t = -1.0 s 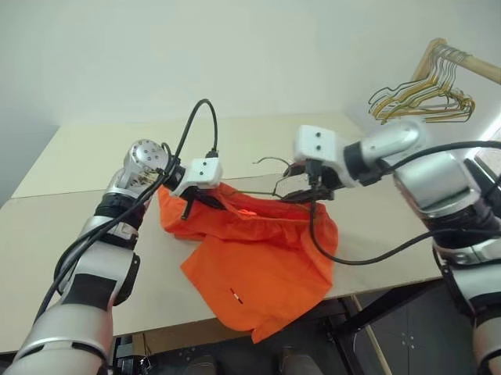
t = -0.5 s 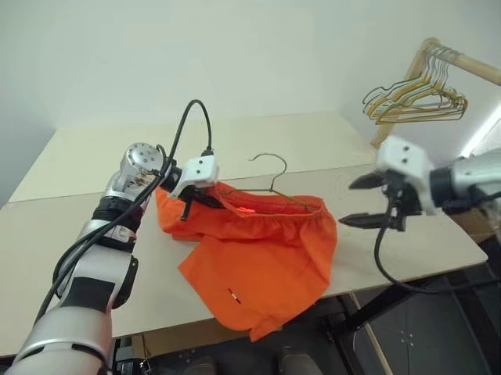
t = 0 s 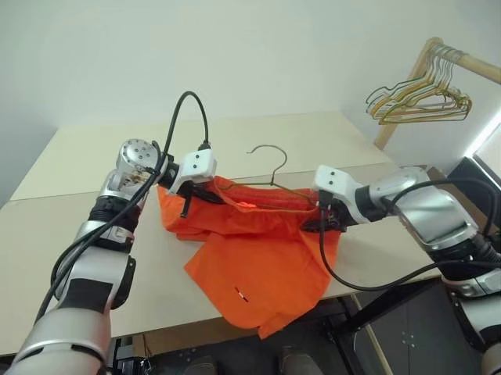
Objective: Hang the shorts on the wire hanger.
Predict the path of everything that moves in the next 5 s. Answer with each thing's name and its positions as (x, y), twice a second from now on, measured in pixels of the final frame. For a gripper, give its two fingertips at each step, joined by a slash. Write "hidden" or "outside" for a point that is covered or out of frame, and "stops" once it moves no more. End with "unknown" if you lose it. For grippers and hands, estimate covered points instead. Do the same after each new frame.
orange shorts: (257, 250) (257, 251) (264, 264) (297, 242) (373, 228) (438, 221) (446, 231) (451, 238) (455, 242) (454, 248) (459, 273)
olive-green wire hanger: (268, 187) (265, 187) (292, 195) (359, 175) hidden hidden hidden hidden hidden hidden hidden
left gripper: (225, 200)/(225, 203) (222, 204)/(221, 207) (225, 153)/(222, 191) (261, 134)/(280, 173) (274, 127)/(297, 161) (278, 127)/(304, 158) (275, 127)/(300, 158) (274, 128)/(299, 160) (274, 129)/(299, 161) (264, 137)/(287, 170) (215, 170)/(239, 202)
right gripper: (302, 224)/(300, 228) (301, 221)/(299, 224) (319, 245)/(316, 248) (355, 236)/(353, 239) (424, 218)/(422, 222) (483, 204)/(480, 208) (493, 213)/(490, 216) (497, 222)/(495, 225) (499, 219)/(497, 222) outside (331, 128)/(304, 154)

